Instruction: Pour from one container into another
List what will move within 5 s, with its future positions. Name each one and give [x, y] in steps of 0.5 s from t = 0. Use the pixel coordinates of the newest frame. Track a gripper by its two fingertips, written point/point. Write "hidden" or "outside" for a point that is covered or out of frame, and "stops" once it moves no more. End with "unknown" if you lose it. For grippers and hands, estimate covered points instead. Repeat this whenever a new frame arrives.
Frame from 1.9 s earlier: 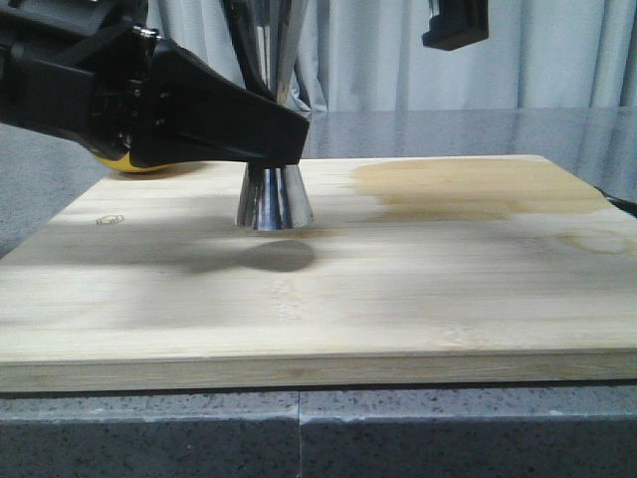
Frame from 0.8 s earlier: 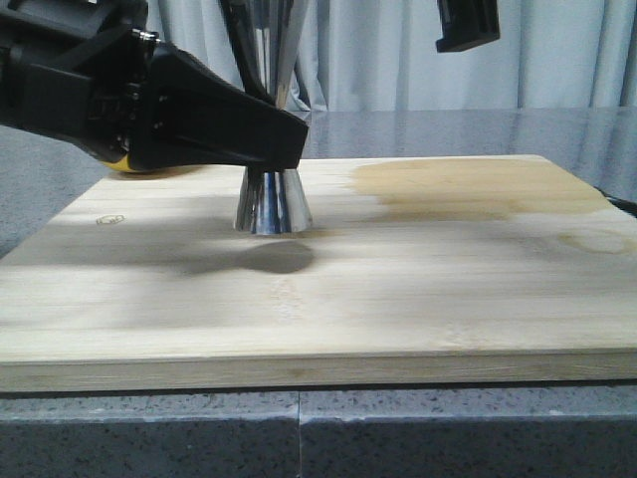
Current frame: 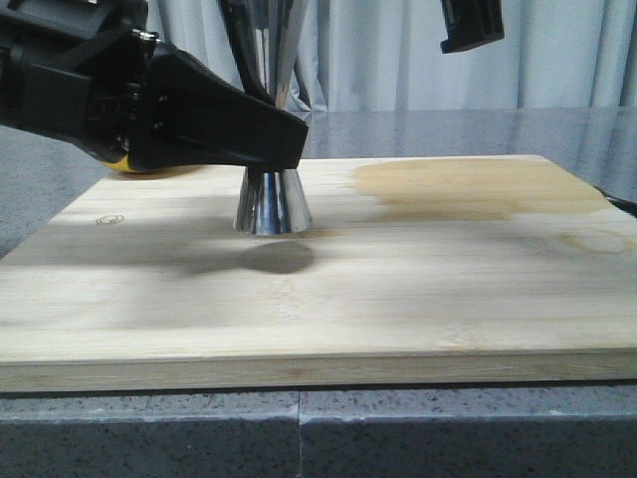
small clear glass beaker: hidden hidden hidden hidden hidden hidden hidden [470, 23] [481, 74] [486, 118] [482, 138]
robot's right gripper: outside outside outside outside outside outside outside [422, 42]/[459, 28] [462, 80]/[500, 71] [444, 130]/[479, 122] [442, 145]/[476, 135]

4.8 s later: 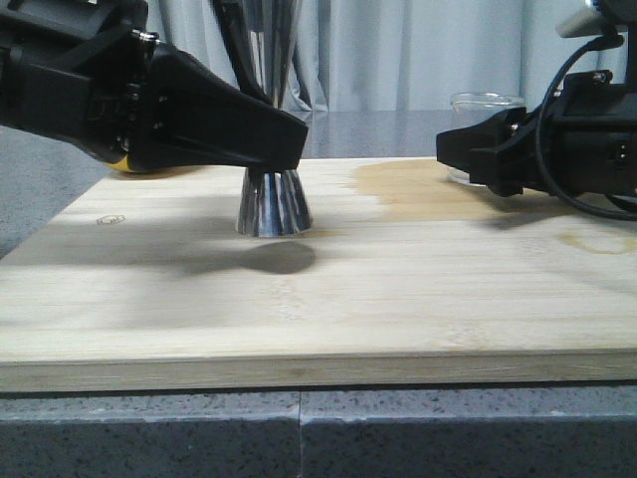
steel double-cone jigger: [265, 112] [265, 112] [265, 112] [264, 112] [264, 112] [264, 112] [264, 112] [263, 112] [257, 110] [228, 100] [199, 90]
robot's left gripper: [303, 140]/[301, 143] [303, 141]/[301, 143] [303, 140]/[301, 142] [303, 140]/[301, 142] [303, 140]/[301, 142] [303, 140]/[301, 142] [303, 140]/[301, 142] [303, 140]/[301, 142] [303, 140]/[301, 142] [309, 113]/[307, 116] [238, 108]/[236, 111]
robot's right gripper: [442, 145]/[476, 136] [440, 148]/[474, 138] [440, 147]/[475, 137] [436, 148]/[479, 136] [440, 114]/[485, 105] [437, 122]/[485, 112] [438, 123]/[487, 114] [445, 89]/[496, 81] outside outside outside

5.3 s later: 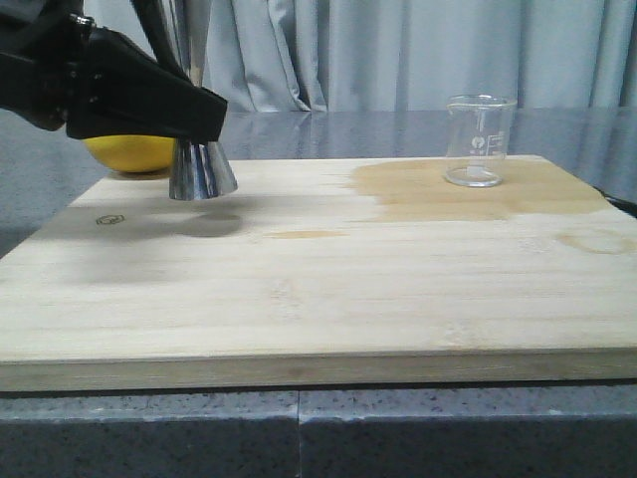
steel double-cone jigger: [187, 91] [187, 96] [188, 106] [192, 118] [196, 122] stops
robot's left gripper: [226, 116]/[223, 118] [225, 121]/[221, 124] [222, 128]/[220, 133] [228, 132]/[227, 136] [233, 149]/[232, 153] [235, 150]/[234, 154] [237, 151]/[235, 157] [238, 151]/[236, 158] [238, 150]/[236, 159] [214, 141]/[212, 149] [186, 138]/[181, 142]

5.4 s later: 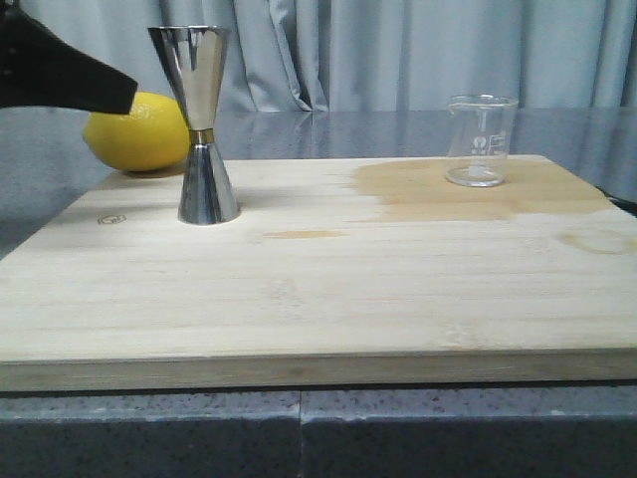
robot's left gripper: [142, 97]/[138, 97] outside outside stops

